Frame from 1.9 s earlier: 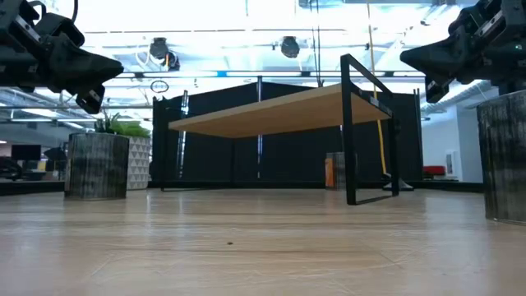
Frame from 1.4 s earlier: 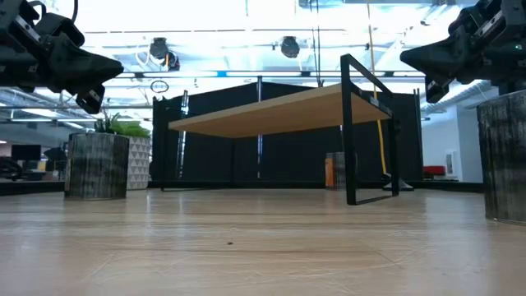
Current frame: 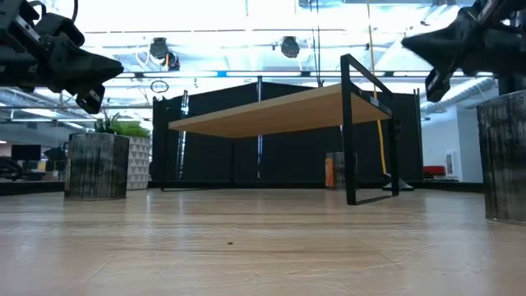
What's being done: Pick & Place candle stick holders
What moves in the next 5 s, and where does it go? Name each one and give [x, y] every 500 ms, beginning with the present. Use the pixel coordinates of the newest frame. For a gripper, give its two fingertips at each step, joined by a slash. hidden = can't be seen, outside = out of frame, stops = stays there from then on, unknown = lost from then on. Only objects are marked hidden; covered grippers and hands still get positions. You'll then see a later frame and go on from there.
robot's left gripper: [122, 71]/[120, 68] [124, 71]/[122, 68] [135, 74]/[134, 72] [136, 77]/[136, 76] [136, 77]/[136, 76] [136, 77]/[136, 75] [136, 72]/[136, 70] [136, 71]/[135, 69] stops
robot's right gripper: [402, 51]/[402, 51] [422, 5]/[422, 5] outside [399, 7]/[399, 7] outside outside [358, 8]/[358, 8] [322, 18]/[322, 18] [354, 68]/[354, 68] [388, 94]/[388, 94] [377, 90]/[377, 90]

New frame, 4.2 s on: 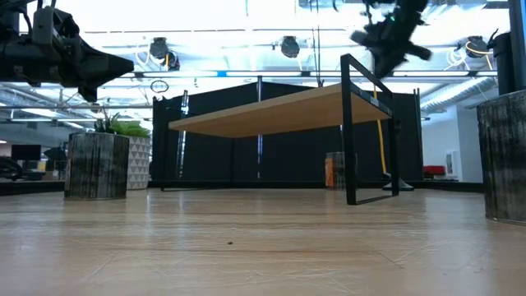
black candlestick holder: [397, 154] [397, 154] [397, 154] [397, 154] [397, 154] [397, 154] [397, 154] [397, 154] [397, 148] [396, 142] [396, 135]
robot's left gripper: [135, 67]/[134, 65] [135, 67]/[134, 65] [135, 67]/[134, 65] [135, 67]/[134, 65] [135, 67]/[134, 65] [135, 67]/[134, 65] [135, 67]/[134, 65] [135, 67]/[134, 65] [134, 58]/[133, 55] [130, 36]/[129, 32] [124, 19]/[123, 15]
robot's right gripper: [381, 90]/[381, 90] [381, 91]/[381, 91] [377, 90]/[377, 90] [385, 105]/[393, 106] [387, 116]/[402, 117] [394, 119]/[408, 120] [392, 131]/[404, 131] [397, 133]/[399, 133] [399, 133]/[400, 133] [408, 119]/[408, 119] [395, 105]/[395, 105]

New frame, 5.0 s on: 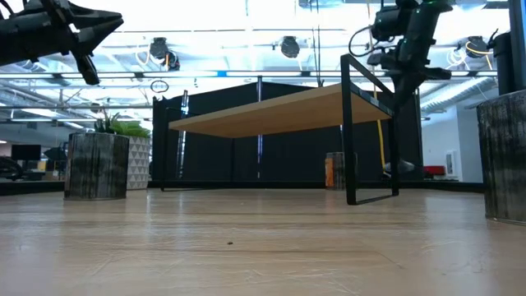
black candlestick holder: [396, 135] [367, 109] [338, 84] [304, 56] [277, 34] [270, 30] [265, 33] [261, 39] [258, 34] [251, 27] [243, 23]
robot's left gripper: [124, 19]/[123, 15] [127, 7]/[125, 3] outside outside outside [295, 9]/[305, 0] [298, 20]/[308, 13] [298, 24]/[305, 17] [298, 25]/[300, 23] stops
robot's right gripper: [395, 105]/[395, 105] [376, 79]/[376, 79] [354, 52]/[354, 52] [333, 25]/[333, 25] [316, 5]/[316, 5] outside [306, 1]/[306, 1] [300, 4]/[300, 4] [299, 2]/[299, 2] outside outside

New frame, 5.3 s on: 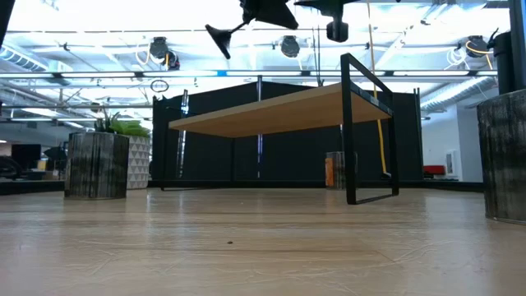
black candlestick holder: [242, 25] [244, 36] [242, 37] [260, 56] [257, 72] [251, 84] [247, 87] [243, 89] [236, 91] stops
robot's left gripper: [297, 27]/[297, 27] [295, 29]/[295, 29] [290, 37]/[291, 37] [281, 50]/[282, 49] [269, 73]/[270, 72] [257, 88]/[258, 88] [252, 93]/[253, 93] [249, 98]/[250, 98] [241, 103]/[246, 102] [233, 103]/[243, 103] [220, 85]/[231, 84]
robot's right gripper: outside/[298, 1] outside outside outside outside stops

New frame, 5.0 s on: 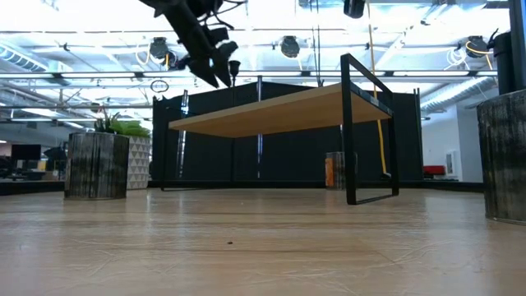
robot's left gripper: [220, 85]/[231, 84] [188, 51]/[197, 43] [142, 32]/[151, 17] [88, 17]/outside outside outside outside outside outside outside outside
robot's right gripper: outside outside [347, 16]/[348, 24] [369, 20]/[369, 28] [384, 34]/[384, 42] [384, 32]/[383, 41] [385, 30]/[384, 39] [386, 28]/[384, 38] [386, 28]/[384, 38] [385, 21]/[383, 31] [385, 21]/[383, 31]

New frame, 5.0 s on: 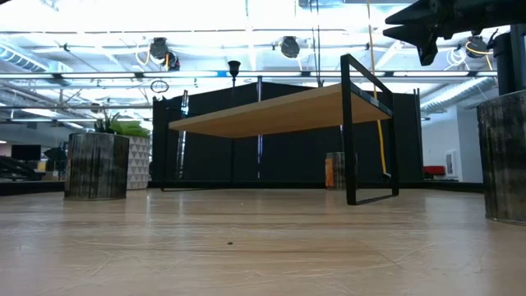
black candlestick holder: hidden hidden [113, 48] [140, 47] [174, 47] [207, 46] [208, 67] [200, 75] [197, 79] stops
robot's left gripper: outside outside outside outside outside [191, 21]/[192, 20] [196, 39]/[197, 38] [192, 48]/[193, 47] [188, 53]/[189, 52] stops

